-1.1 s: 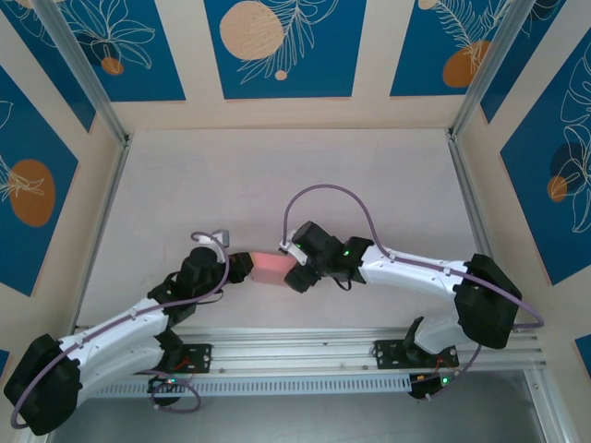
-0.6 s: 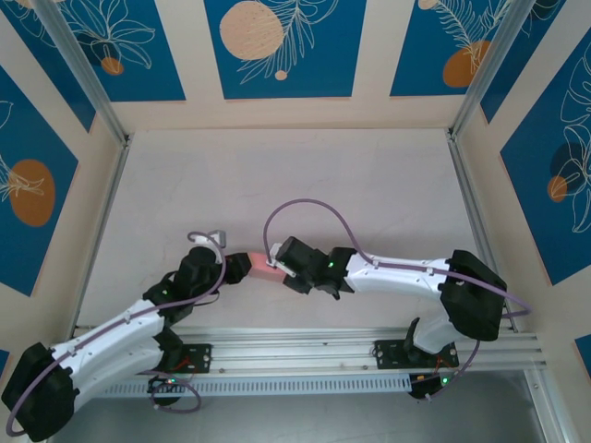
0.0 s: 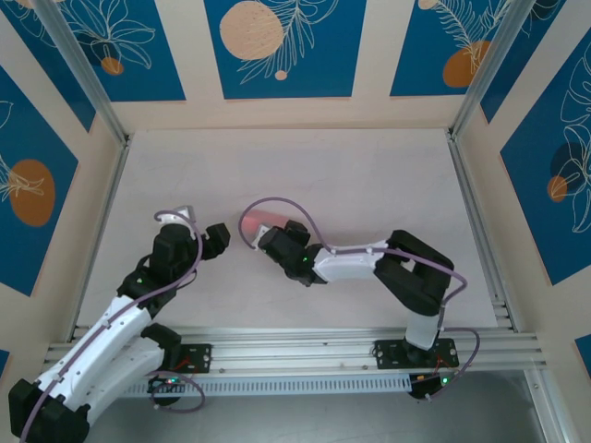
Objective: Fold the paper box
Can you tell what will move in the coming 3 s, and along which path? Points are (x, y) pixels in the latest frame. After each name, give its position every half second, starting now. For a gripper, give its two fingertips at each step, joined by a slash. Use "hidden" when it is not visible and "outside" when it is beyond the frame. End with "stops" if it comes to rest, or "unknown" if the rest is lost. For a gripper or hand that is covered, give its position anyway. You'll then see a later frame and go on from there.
robot's left gripper: (199, 234)/(222, 227) (193, 232)/(221, 224) (186, 228)/(219, 222) (171, 221)/(205, 220) (176, 217)/(208, 220) (181, 210)/(212, 213) (181, 210)/(212, 213)
robot's right gripper: (288, 238)/(292, 226) (282, 246)/(290, 224) (299, 231)/(326, 208) (374, 206)/(408, 207) (377, 202)/(409, 203) (376, 208)/(406, 209) (372, 208)/(401, 207)

